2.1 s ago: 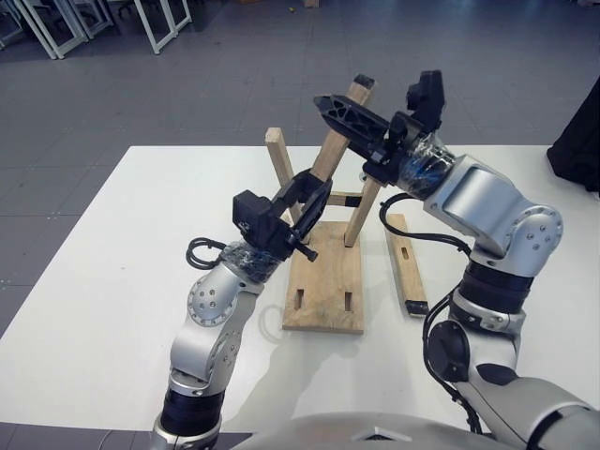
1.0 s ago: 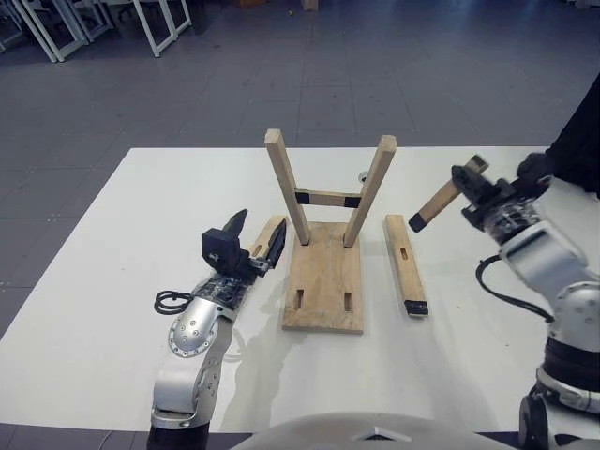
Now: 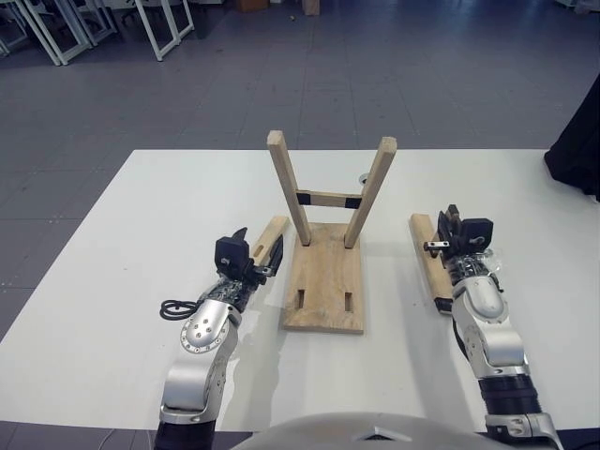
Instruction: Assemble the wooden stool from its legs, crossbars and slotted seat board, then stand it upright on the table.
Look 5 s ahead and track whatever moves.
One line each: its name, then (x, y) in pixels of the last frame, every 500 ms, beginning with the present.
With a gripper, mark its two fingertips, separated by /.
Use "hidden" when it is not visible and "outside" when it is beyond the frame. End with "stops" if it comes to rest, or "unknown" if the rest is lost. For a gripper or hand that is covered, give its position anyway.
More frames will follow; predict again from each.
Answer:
slotted wooden stool seat with two attached legs: (326, 247) (326, 247) (326, 247) (326, 247) (326, 247) (333, 247) (342, 246) stops
wooden crossbar with black ends: (443, 231) (444, 229) (444, 229) (443, 230) (443, 230) (445, 170) (448, 96) (390, 118) (352, 160) (320, 144) (347, 206)
slotted wooden leg with black tip: (432, 262) (436, 261) (436, 261) (436, 262) (436, 262) (409, 204) (376, 132) (284, 150) (255, 195) (251, 190) (292, 232)
left gripper: (247, 227)/(282, 234) (249, 226)/(284, 233) (251, 225)/(286, 233) (249, 236)/(284, 245) (242, 262)/(276, 274) (269, 243)/(292, 258) (305, 213)/(313, 230) (299, 201)/(288, 220) (317, 218)/(303, 232) (306, 200)/(301, 207) (316, 235)/(337, 250)
right gripper: (441, 212)/(454, 210) (435, 220)/(453, 220) (441, 189)/(462, 190) (439, 199)/(463, 200) (424, 271)/(450, 270) (409, 249)/(434, 246) (394, 203)/(417, 198) (343, 256)/(358, 231) (322, 293)/(334, 263) (335, 271)/(341, 242) (394, 242)/(413, 229)

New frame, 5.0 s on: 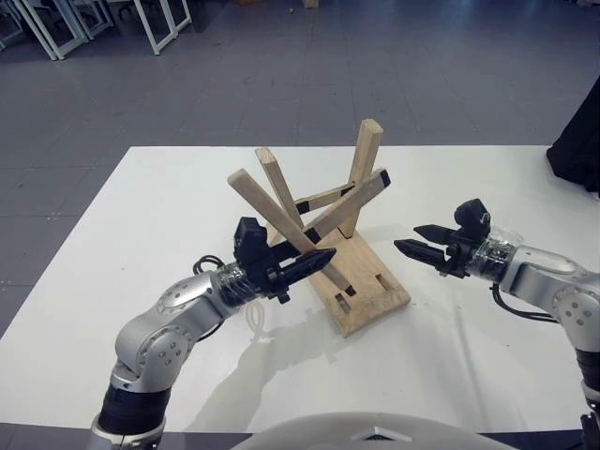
slotted wooden stool seat with two attached legs: (344, 247) (343, 248) (332, 242) (327, 240) (334, 239) (340, 237) (344, 236) (348, 234) (345, 231) (339, 226) (324, 215)
wooden crossbar with black ends: (347, 206) (347, 241) (339, 234) (337, 233) (342, 232) (350, 233) (360, 238) (366, 245) (364, 246) (359, 244) (344, 228)
slotted wooden leg with black tip: (292, 232) (300, 264) (292, 255) (289, 256) (293, 249) (300, 244) (310, 241) (315, 243) (312, 245) (307, 244) (295, 232)
left gripper: (316, 235)/(337, 250) (320, 266)/(338, 279) (308, 258)/(329, 271) (307, 259)/(327, 272) (309, 253)/(330, 268) (313, 250)/(333, 267) (320, 248)/(339, 268) (324, 249)/(342, 271) (327, 248)/(340, 271) (324, 245)/(332, 271) (289, 231)/(304, 259)
right gripper: (394, 242)/(413, 229) (388, 255)/(408, 242) (376, 300)/(394, 280) (376, 275)/(397, 259) (374, 275)/(392, 256) (373, 276)/(390, 255) (373, 277)/(392, 256) (377, 278)/(397, 260) (398, 263)/(423, 252) (415, 250)/(442, 246) (415, 251)/(442, 247)

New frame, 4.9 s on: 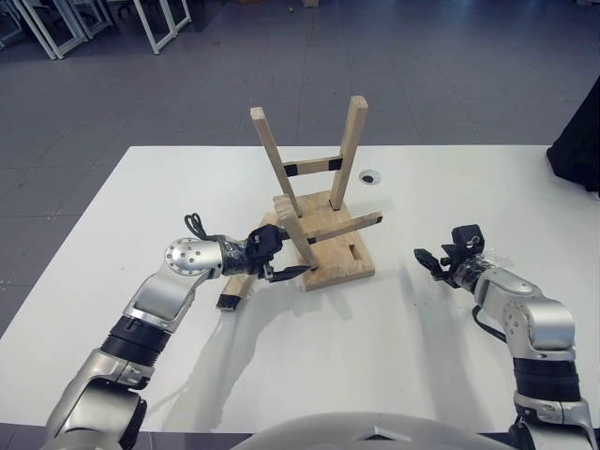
slotted wooden stool seat with two attached legs: (324, 215) (324, 215) (324, 215) (327, 216) (327, 215) (327, 215) (327, 215) (327, 215) (327, 215) (323, 216) (312, 219)
wooden crossbar with black ends: (344, 228) (344, 228) (344, 228) (345, 228) (346, 228) (346, 228) (346, 228) (346, 228) (346, 228) (337, 230) (307, 238)
slotted wooden leg with black tip: (295, 232) (295, 232) (295, 232) (296, 231) (296, 231) (296, 231) (296, 231) (296, 231) (296, 231) (287, 230) (254, 229)
slotted wooden leg with black tip: (250, 260) (250, 260) (250, 260) (255, 260) (183, 109) (278, 69) (346, 73) (357, 63) (378, 108) (402, 181) (391, 185)
left gripper: (302, 233)/(310, 267) (236, 222)/(277, 228) (222, 270)/(257, 274) (228, 278)/(257, 282) (168, 161)/(199, 158) (242, 132)/(266, 135) (294, 139)/(313, 147) (294, 123)/(300, 133) (263, 161)/(278, 169) (224, 231)/(262, 236) (215, 235)/(251, 242)
right gripper: (414, 249)/(442, 246) (416, 256)/(444, 253) (407, 254)/(435, 251) (411, 246)/(439, 244) (406, 173)/(428, 172) (342, 117)/(364, 113) (312, 87)/(320, 89) (323, 54)/(324, 64) (348, 108)/(360, 108) (368, 201)/(389, 186) (351, 205)/(366, 184)

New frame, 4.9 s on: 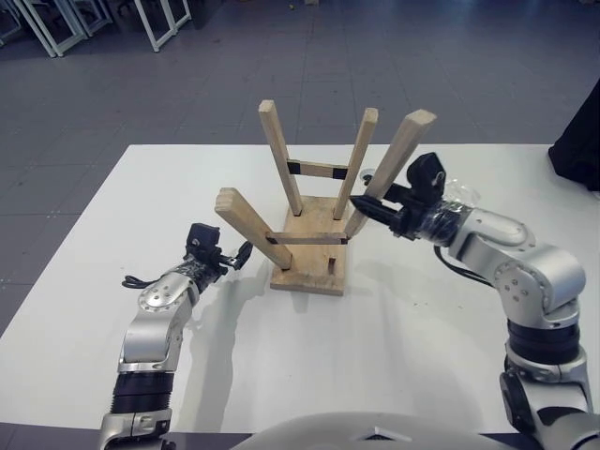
slotted wooden stool seat with two attached legs: (312, 219) (312, 219) (312, 220) (312, 220) (317, 219) (328, 215) (336, 211) (341, 205) stops
wooden crossbar with black ends: (307, 238) (307, 238) (307, 238) (307, 238) (311, 236) (319, 231) (322, 223) (326, 214) stops
slotted wooden leg with black tip: (254, 229) (254, 229) (254, 229) (255, 229) (260, 226) (270, 219) (275, 209) (281, 197) stops
slotted wooden leg with black tip: (388, 177) (401, 215) (395, 229) (385, 238) (377, 236) (374, 228) (370, 223) (370, 217) stops
left gripper: (214, 235)/(250, 242) (220, 236)/(256, 243) (223, 235)/(258, 243) (224, 233)/(259, 242) (227, 232)/(262, 240) (228, 232)/(263, 238) (256, 187)/(292, 194) (319, 108)/(355, 122) (331, 164)/(348, 192) (323, 141)/(347, 157) (267, 86)/(298, 87)
right gripper: (350, 197)/(367, 176) (358, 237)/(363, 213) (355, 251)/(358, 226) (348, 257)/(351, 233) (344, 256)/(350, 232) (343, 250)/(355, 227) (342, 245)/(359, 223) (344, 237)/(365, 216) stops

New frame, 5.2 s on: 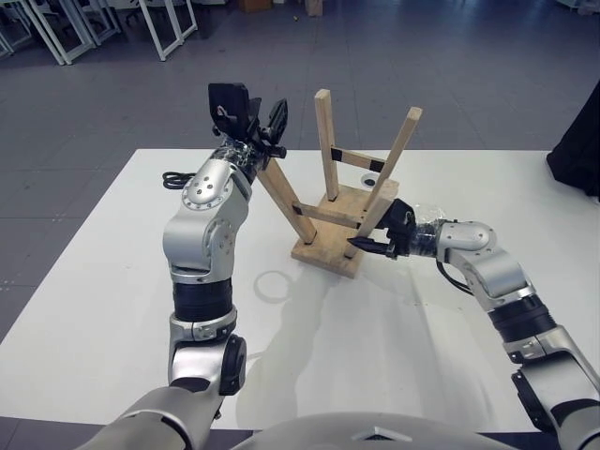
slotted wooden stool seat with two attached legs: (344, 208) (351, 209) (347, 206) (344, 204) (347, 203) (344, 202) (335, 202) (334, 202) (333, 201) (332, 230) (331, 253)
wooden crossbar with black ends: (328, 216) (339, 219) (338, 217) (337, 216) (335, 214) (316, 202) (287, 183) (285, 184) (283, 185) (278, 208) (278, 225)
slotted wooden leg with black tip: (284, 198) (292, 203) (290, 202) (289, 201) (289, 197) (284, 195) (276, 201) (280, 204) (284, 207) (270, 229) (261, 234)
slotted wooden leg with black tip: (372, 218) (386, 221) (386, 217) (386, 214) (383, 215) (382, 210) (390, 201) (393, 196) (397, 192) (399, 218) (397, 234)
left gripper: (258, 98)/(285, 98) outside outside (229, 239)/(252, 238) (231, 246)/(252, 244) (228, 248)/(249, 246) (229, 236)/(249, 236) (253, 205)/(269, 215) (277, 174)/(289, 194) (271, 189)/(275, 209) (256, 202)/(254, 217)
right gripper: (347, 239)/(367, 217) (360, 245)/(379, 222) (391, 194)/(410, 172) (395, 145)/(415, 132) (403, 102)/(426, 102) (409, 121)/(437, 115) (343, 200)/(365, 185) (371, 198)/(387, 180) (398, 195)/(408, 176) (397, 217)/(406, 200) (390, 229)/(400, 218)

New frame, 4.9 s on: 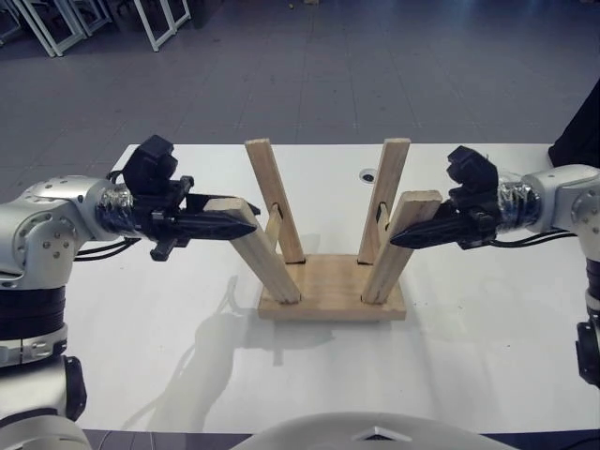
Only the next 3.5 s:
slotted wooden stool seat with two attached legs: (331, 259) (331, 231) (337, 220) (337, 220) (330, 228) (324, 224) (323, 219) (325, 210)
wooden crossbar with black ends: (273, 231) (300, 201) (306, 194) (306, 194) (286, 202) (277, 198) (268, 209) (265, 233)
slotted wooden leg with black tip: (255, 249) (286, 172) (294, 161) (294, 161) (277, 176) (268, 173) (264, 189) (264, 267)
slotted wooden leg with black tip: (400, 246) (385, 187) (386, 175) (386, 175) (374, 174) (369, 170) (375, 188) (383, 262)
left gripper: (261, 211)/(257, 228) (235, 168)/(241, 172) (239, 209)/(249, 237) (272, 209)/(279, 240) (273, 235)/(285, 254) (262, 229)/(274, 247) (252, 203)/(261, 215) (268, 176)/(277, 173)
right gripper: (390, 240)/(400, 225) (392, 186)/(397, 192) (424, 238)/(432, 219) (380, 257)/(391, 225) (379, 257)/(394, 233) (378, 247)/(392, 229) (387, 218)/(400, 208) (380, 162)/(391, 168)

